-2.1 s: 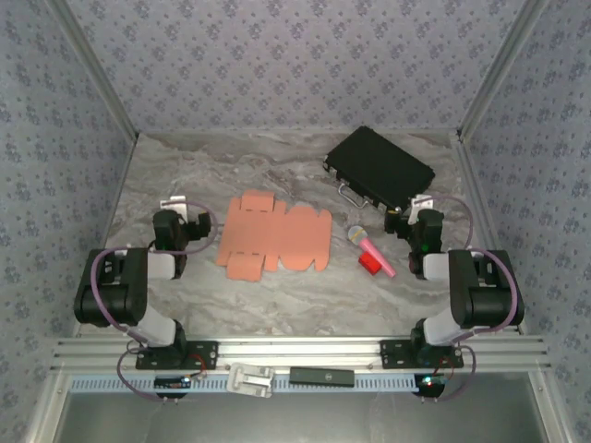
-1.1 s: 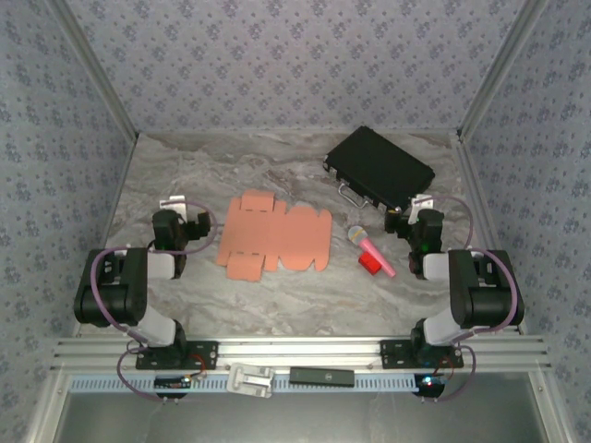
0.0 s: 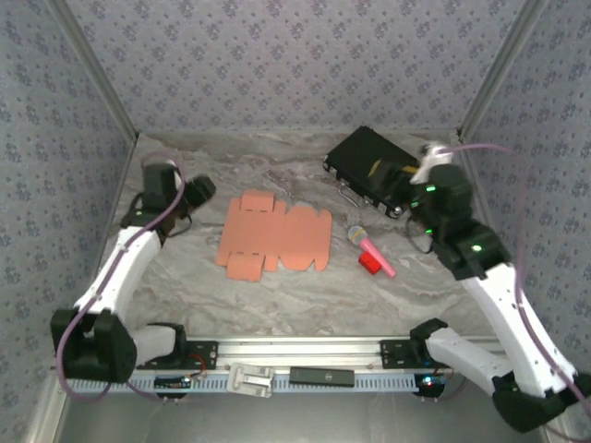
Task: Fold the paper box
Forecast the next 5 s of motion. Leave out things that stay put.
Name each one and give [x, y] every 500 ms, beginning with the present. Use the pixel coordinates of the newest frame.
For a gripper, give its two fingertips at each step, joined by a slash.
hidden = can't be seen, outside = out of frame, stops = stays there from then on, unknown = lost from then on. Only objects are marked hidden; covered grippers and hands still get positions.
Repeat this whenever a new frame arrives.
salmon paper box blank: [273, 236] [275, 236] [276, 236] [276, 236] [276, 235] [276, 235] [277, 236] [280, 235] [280, 228] [282, 221] [284, 222]
robot's left gripper: [195, 195]/[209, 185] [220, 245]/[225, 241] [228, 260]/[233, 256] [219, 243]/[226, 235] [234, 252]/[239, 247] [237, 256]/[242, 252] [235, 258]/[240, 253] [237, 257]/[242, 252] [199, 238]/[211, 221] [216, 234]/[222, 211] [241, 234]/[238, 210]
robot's right gripper: [379, 165]/[402, 171] [285, 250]/[306, 252] [283, 227]/[298, 232] [289, 235]/[306, 239] [274, 263]/[290, 266] [271, 263]/[286, 266] [269, 266]/[283, 270] [269, 267]/[275, 268] [269, 250]/[269, 250] [267, 230]/[267, 230] [269, 233]/[269, 234]

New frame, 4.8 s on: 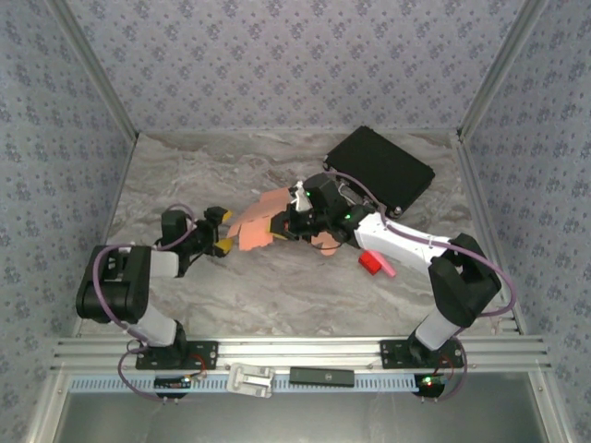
salmon paper box blank: [284, 221] [285, 222] [271, 228] [245, 237] [249, 245] [252, 249] [258, 239] [284, 198] [310, 192] stops
robot's left gripper: [231, 239]/[230, 215] [246, 225]/[244, 212] [222, 199]/[222, 198] [211, 203]/[211, 202] [214, 208]/[214, 207] [213, 203]/[214, 202] [215, 201]/[216, 200] [187, 198]/[203, 165] [232, 193]/[247, 183] [251, 188]/[266, 192] [261, 167]/[274, 175]
robot's right gripper: [268, 231]/[268, 231] [269, 234]/[269, 234] [279, 226]/[291, 234] [265, 241]/[283, 225] [244, 246]/[263, 224] [256, 228]/[276, 208] [261, 212]/[263, 210] [303, 188]/[303, 188] [325, 186]/[325, 185] [335, 181]/[335, 181] [339, 182]/[340, 182]

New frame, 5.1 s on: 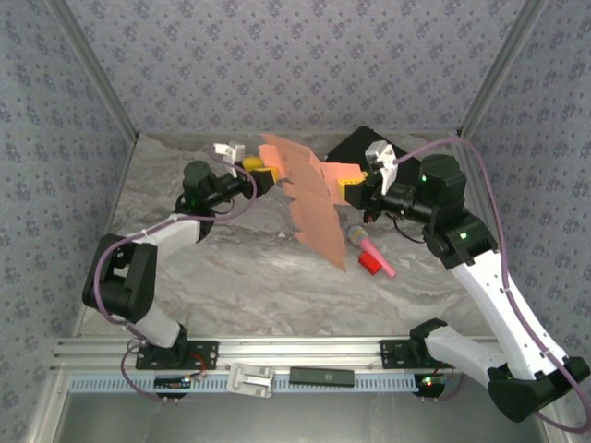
salmon paper box blank: [310, 196] [313, 195] [313, 197] [314, 213] [314, 225] [314, 228] [313, 229] [309, 229] stops
robot's left gripper: [263, 162]/[276, 170] [271, 162]/[276, 166] [271, 171]/[272, 171] [266, 197]/[267, 197] [270, 212]/[270, 213] [271, 212]/[271, 212] [270, 212]/[271, 212] [266, 216]/[267, 216] [260, 221]/[261, 221] [228, 192]/[239, 184] [240, 207]/[257, 189]
robot's right gripper: [339, 183]/[339, 182] [342, 181]/[342, 180] [349, 173]/[352, 172] [348, 188]/[362, 190] [359, 176]/[370, 194] [331, 172]/[337, 192] [326, 180]/[329, 192] [324, 180]/[326, 190] [316, 189]/[316, 189] [311, 190]/[311, 190] [309, 191]/[309, 192]

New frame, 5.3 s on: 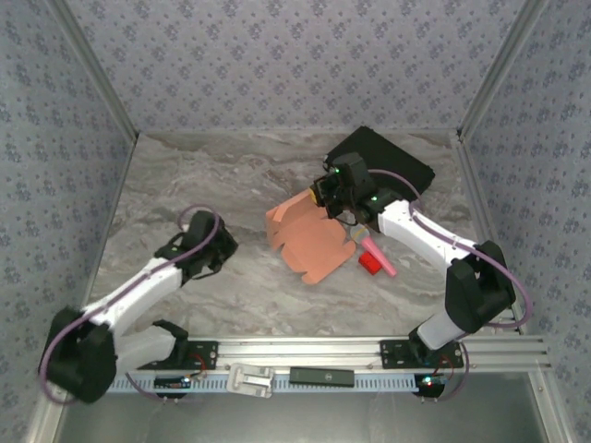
pink toy microphone: [372, 249] [371, 250] [370, 250] [370, 250] [371, 250] [379, 247] [390, 243] stops
robot's left gripper: [232, 245]/[233, 245] [263, 237]/[263, 237] [274, 233]/[274, 232] [277, 230]/[278, 229] [275, 235]/[278, 233] [241, 241]/[248, 236] [234, 246]/[240, 242] [249, 247]/[255, 244] [238, 243]/[244, 241] [249, 248]/[257, 247] [258, 248]/[269, 248]
robot's right gripper: [311, 192]/[311, 192] [316, 188]/[316, 188] [320, 182]/[320, 182] [317, 182]/[317, 182] [318, 184]/[318, 184] [320, 192]/[320, 192] [303, 200]/[303, 200] [300, 198]/[300, 198] [300, 202]/[300, 202] [303, 207]/[303, 207] [305, 206]/[305, 206]

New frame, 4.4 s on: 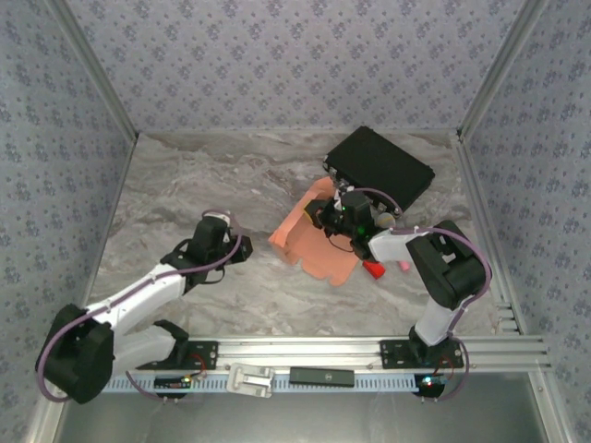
salmon paper box blank: [317, 234] [318, 235] [318, 234] [316, 232] [314, 230] [310, 228] [301, 229] stops
robot's left gripper: [242, 246]/[249, 245] [262, 251]/[273, 250] [258, 251]/[269, 248] [267, 254]/[276, 254] [269, 251]/[278, 253] [264, 250]/[274, 253] [248, 248]/[260, 250] [239, 254]/[251, 255] [246, 255]/[255, 258] [258, 255]/[267, 259] [261, 253]/[270, 257]
robot's right gripper: [303, 208]/[303, 208] [305, 205]/[305, 205] [305, 211]/[305, 211] [306, 207]/[306, 207] [302, 206]/[302, 206] [300, 208]/[300, 208] [289, 207]/[289, 207] [284, 210]/[284, 210] stops

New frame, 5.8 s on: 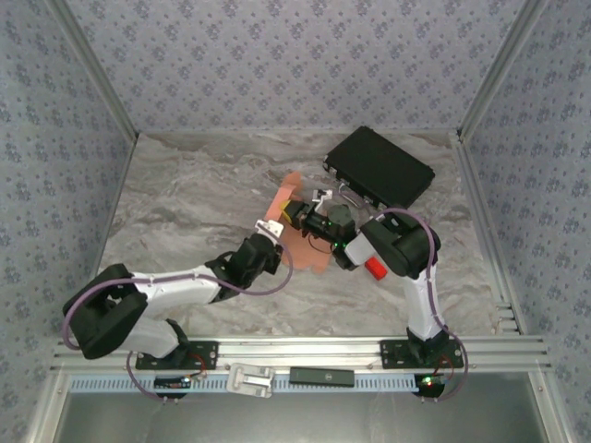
salmon paper box blank: [297, 226] [294, 224] [291, 222] [289, 221] [287, 220] [284, 220] [280, 204] [282, 208] [282, 217] [284, 220] [284, 221]
robot's left gripper: [270, 240]/[278, 244] [266, 236]/[276, 239] [261, 231]/[265, 231] [257, 227]/[263, 228] [257, 223]/[257, 223] [247, 214]/[247, 214] [240, 183]/[241, 183] [241, 200]/[242, 200] [243, 205]/[243, 205] stops
robot's right gripper: [280, 206]/[280, 206] [282, 204]/[282, 204] [285, 202]/[285, 202] [284, 201]/[284, 201] [285, 200]/[285, 200] [295, 186]/[300, 199] [336, 163]/[348, 173] [328, 174]/[346, 182] [309, 185]/[326, 197] [314, 163]/[330, 175] [302, 167]/[318, 177]

